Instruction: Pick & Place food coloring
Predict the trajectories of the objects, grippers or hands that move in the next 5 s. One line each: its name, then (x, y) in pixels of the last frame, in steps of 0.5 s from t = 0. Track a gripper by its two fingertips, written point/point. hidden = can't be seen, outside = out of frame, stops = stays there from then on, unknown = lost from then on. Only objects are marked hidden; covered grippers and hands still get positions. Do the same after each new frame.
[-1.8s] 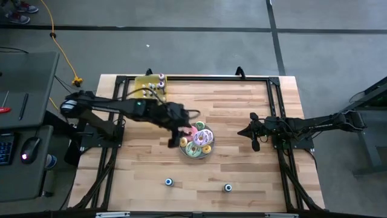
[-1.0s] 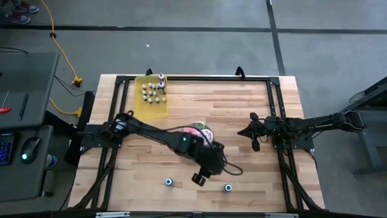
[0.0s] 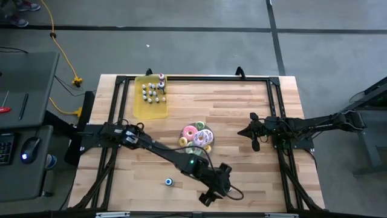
robot's left gripper: (230, 186)/(223, 198) (232, 181)/(226, 192) (233, 180)/(227, 192) (232, 183)/(227, 194) (231, 185)/(227, 193) (233, 186)/(229, 194) (232, 185)/(229, 193) (232, 186)/(230, 191) (233, 172)/(231, 177) (220, 146)/(219, 150) (202, 113)/(204, 117)

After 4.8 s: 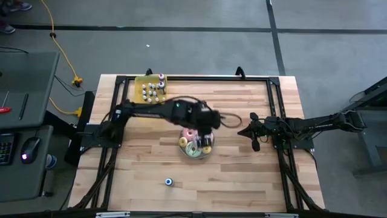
robot's left gripper: (210, 124)/(211, 129) (187, 104)/(188, 108) (163, 96)/(166, 99) (150, 90)/(153, 92) (157, 95)/(160, 97) (159, 99)/(161, 101) (161, 100)/(164, 103) (161, 100)/(164, 103) (160, 97)/(167, 103) (156, 84)/(166, 92) (154, 76)/(164, 87)

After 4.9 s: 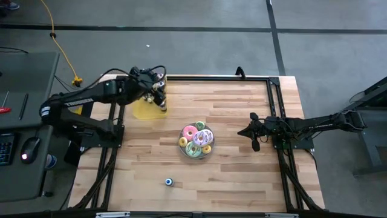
robot's left gripper: (154, 74)/(164, 84) (165, 104)/(168, 118) (166, 132)/(168, 146) (161, 145)/(161, 161) (168, 169)/(163, 185) (171, 171)/(166, 185) (173, 174)/(168, 187) (172, 176)/(169, 186) (171, 179)/(167, 188) (172, 178)/(169, 186) (173, 177)/(171, 181)

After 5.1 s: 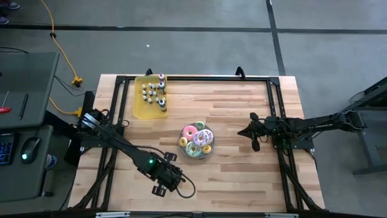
robot's left gripper: (173, 175)/(172, 179) (178, 161)/(177, 166) (188, 143)/(188, 148) (181, 107)/(182, 111) (160, 83)/(162, 87) (146, 98)/(148, 101) (145, 100)/(148, 102) (150, 100)/(152, 102) (151, 100)/(154, 103) stops

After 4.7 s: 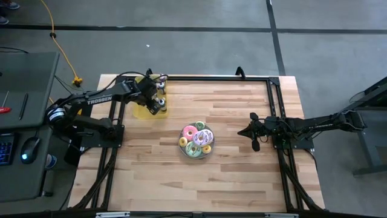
robot's left gripper: (152, 101)/(155, 104) (152, 101)/(157, 106) (150, 92)/(157, 100) (159, 87)/(165, 98) (160, 113)/(161, 118) (153, 118)/(153, 119) (147, 121)/(147, 121) (141, 126)/(141, 126) (146, 122)/(146, 122) (151, 118)/(151, 118) (154, 118)/(154, 118)

